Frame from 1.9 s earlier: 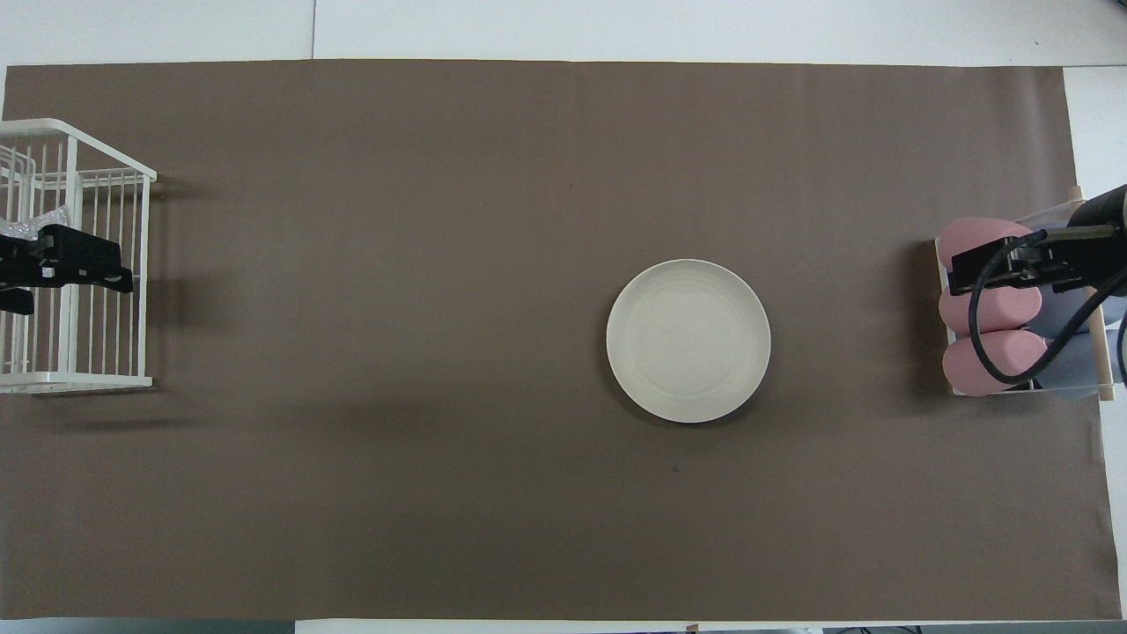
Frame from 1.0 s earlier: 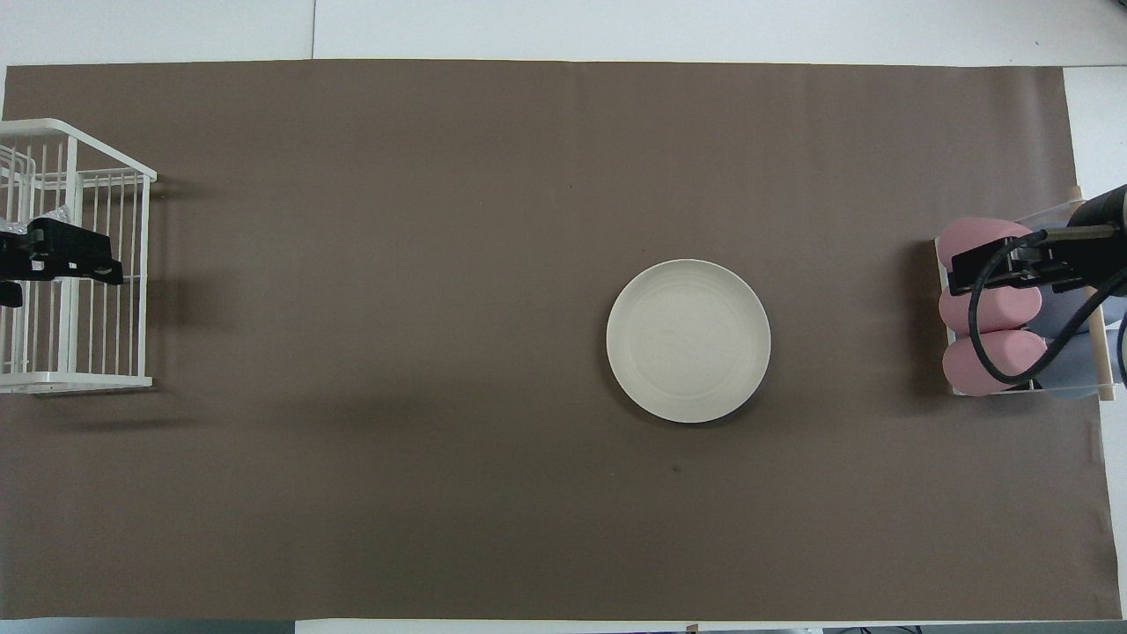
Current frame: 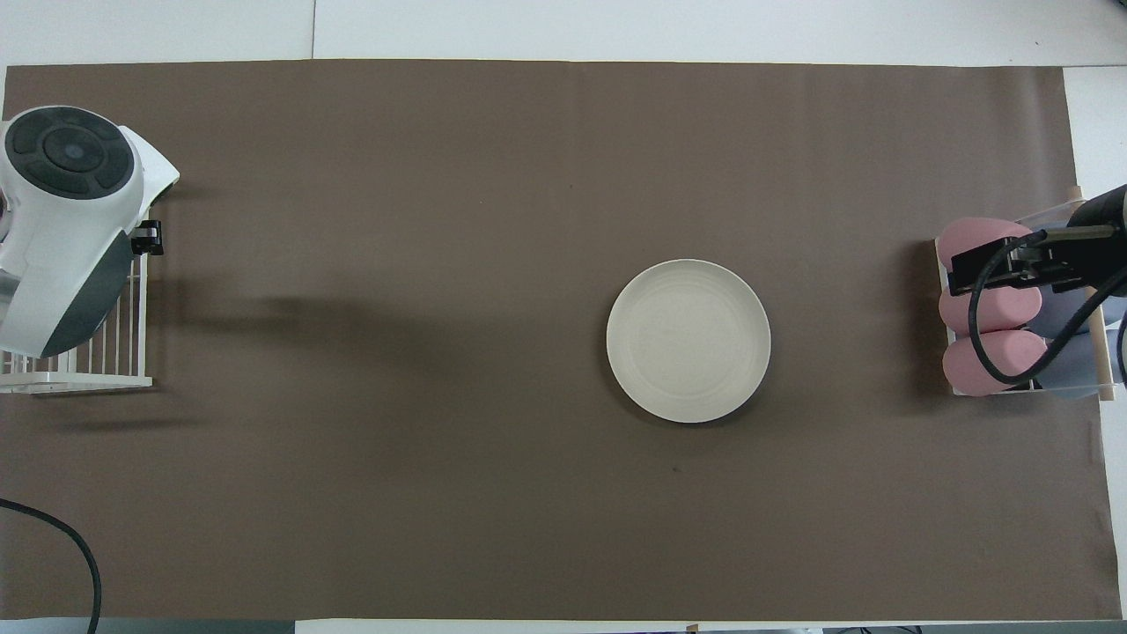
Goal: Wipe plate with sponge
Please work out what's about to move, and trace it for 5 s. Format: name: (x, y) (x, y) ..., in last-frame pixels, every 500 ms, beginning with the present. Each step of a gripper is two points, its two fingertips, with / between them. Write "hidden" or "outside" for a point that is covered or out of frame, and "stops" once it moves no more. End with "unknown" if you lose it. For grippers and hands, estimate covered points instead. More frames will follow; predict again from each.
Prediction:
silver mesh sponge: hidden hidden hidden hidden hidden (72, 250) (138, 246) (249, 285) (363, 331) (409, 343) (419, 346)
robot's left gripper: (123, 253)/(26, 251) (114, 260)/(18, 253) (90, 257)/outside (66, 249)/(25, 247) (38, 237)/(34, 237) (50, 216)/(47, 217) (112, 222)/(110, 224) (219, 285)/(219, 286) (319, 319)/(319, 320) (376, 338)/(377, 339) (375, 341)/(376, 342)
robot's right gripper: (1053, 279)/(956, 282) (1022, 288)/(924, 276) (975, 306)/(884, 263) (851, 348)/(792, 266) (739, 367)/(705, 272) (653, 323)/(635, 227) (586, 340)/(569, 244) (570, 355)/(551, 259) (499, 374)/(489, 276) (457, 412)/(457, 316) (449, 402)/(450, 307)

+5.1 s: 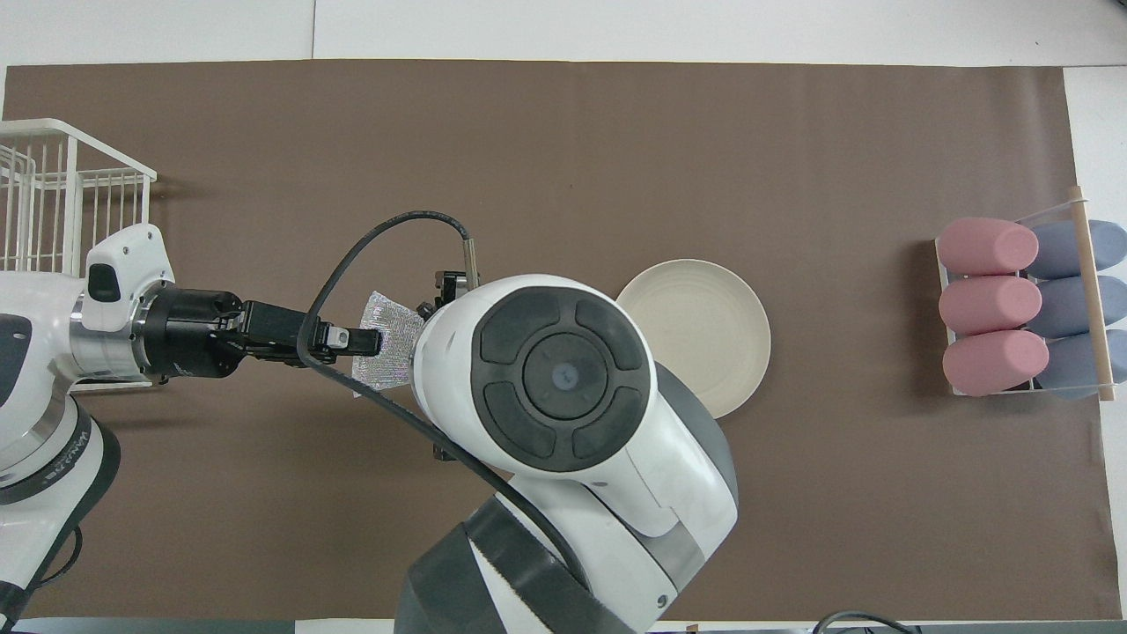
silver mesh sponge: (419, 347) (417, 353) (419, 361) (489, 344) (590, 332) (637, 356) (685, 349) (674, 352) (662, 352) (682, 344) (648, 356)
robot's left gripper: (374, 341)/(375, 342) (374, 345)/(375, 346) (376, 351)/(379, 354) (352, 348)/(371, 368) (336, 347)/(336, 364) (277, 313)/(247, 327) (248, 320)/(203, 329) (243, 322)/(192, 333) (243, 318)/(192, 330) (244, 312)/(193, 329) (259, 311)/(206, 327)
robot's right gripper: (446, 408)/(446, 314) (445, 397)/(444, 346) (444, 374)/(443, 366) (486, 358)/(485, 351) (609, 322)/(607, 317) (664, 344)/(661, 339) (709, 330)/(706, 326) (705, 332)/(702, 327) (667, 347)/(665, 342) (731, 319)/(728, 315) (677, 341)/(674, 337)

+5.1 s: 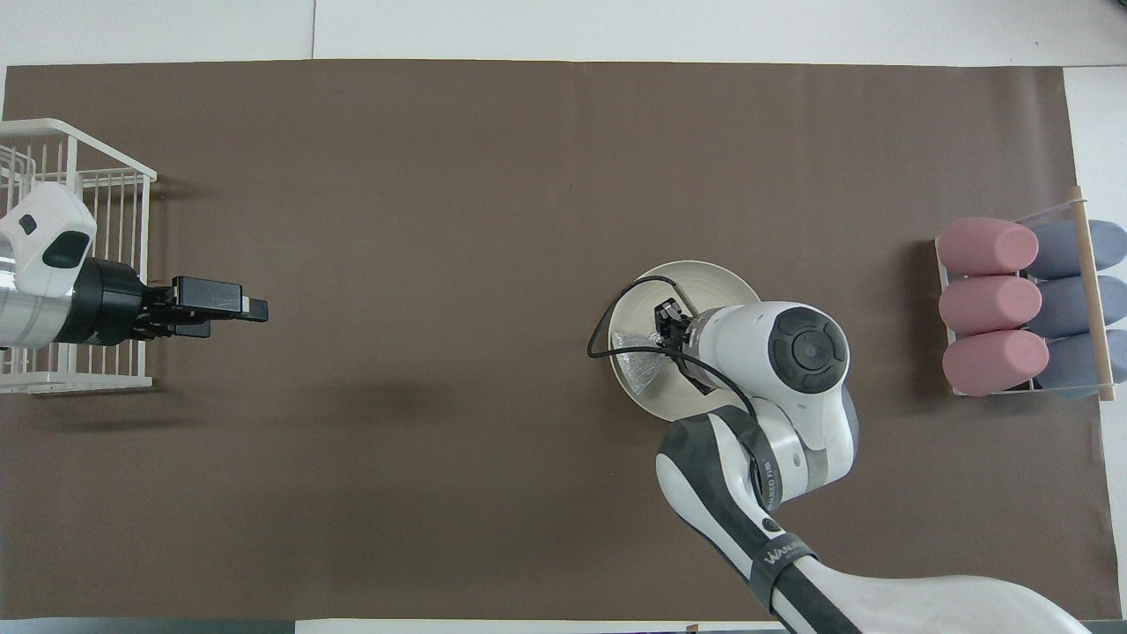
silver mesh sponge: (645, 358) (631, 354) (558, 349) (494, 368) (476, 375) (475, 375) (473, 375) (465, 370) (422, 354) (326, 335) (237, 343)
robot's left gripper: (261, 311)/(208, 327) (267, 313)/(214, 331) (285, 310)/(242, 335) (331, 321)/(319, 351) (392, 355)/(388, 378) (430, 367)/(420, 387) (456, 371)/(452, 376) (455, 372)/(454, 374) (400, 349)/(399, 351) (309, 324)/(306, 326) (234, 337)/(229, 338)
robot's right gripper: (666, 347)/(663, 342) (653, 344)/(651, 339) (577, 345)/(575, 339) (515, 370)/(514, 363) (497, 379)/(495, 372) (495, 378)/(494, 371) (496, 377)/(495, 370) (499, 380)/(495, 363) (614, 348)/(560, 282) (826, 366)/(739, 324) (967, 314)/(873, 305)

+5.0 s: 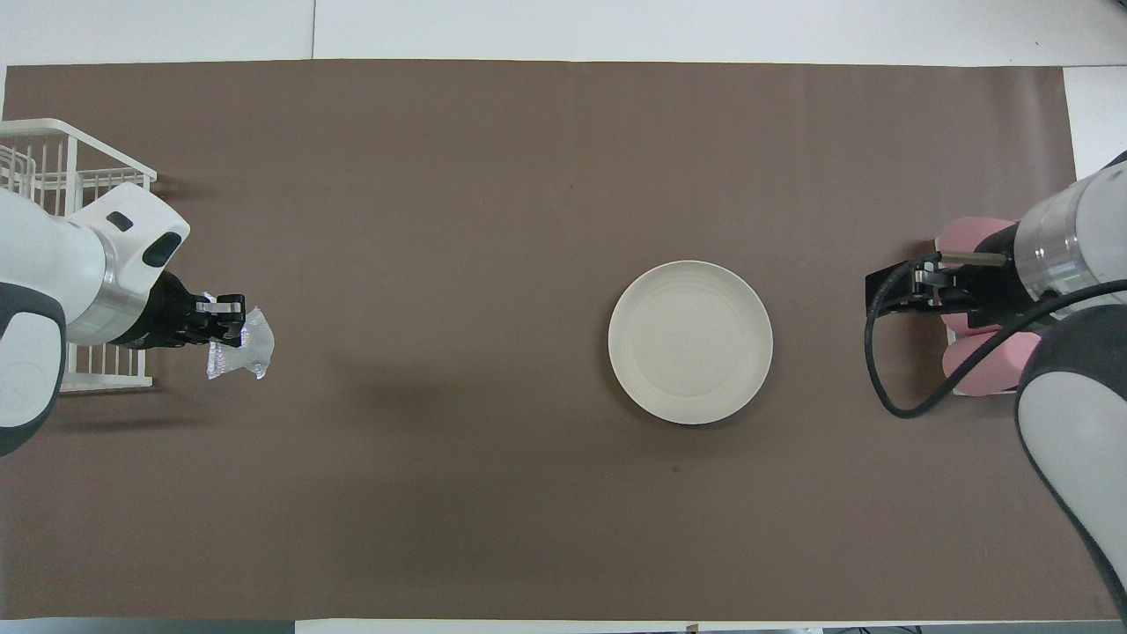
silver mesh sponge: (239, 343) (116, 343) hidden hidden hidden hidden hidden hidden hidden (37, 257) (37, 257)
robot's left gripper: (236, 337)/(232, 338) (103, 327)/(96, 326) outside (40, 275)/(35, 274) (48, 276)/(42, 275) (61, 273)/(36, 272) (99, 269)/(4, 264) (113, 252)/(12, 256) (116, 255)/(13, 275) (106, 316)/(9, 336) (127, 313)/(37, 329)
robot's right gripper: (966, 315)/(872, 306) (970, 273)/(879, 280) (979, 249)/(890, 258) (993, 249)/(903, 257) (1043, 248)/(952, 251) (1066, 241)/(973, 243) stops

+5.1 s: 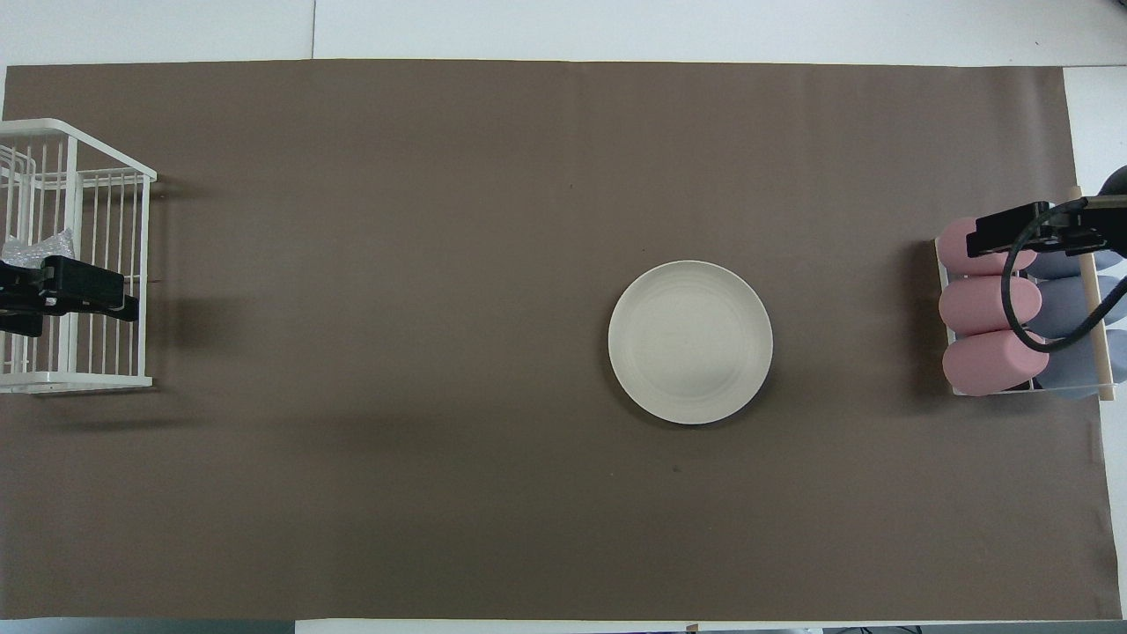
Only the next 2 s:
robot's left gripper: (126, 311)/(36, 326) (112, 305)/(14, 317) (102, 302)/(2, 314) (99, 299)/outside (97, 288)/outside

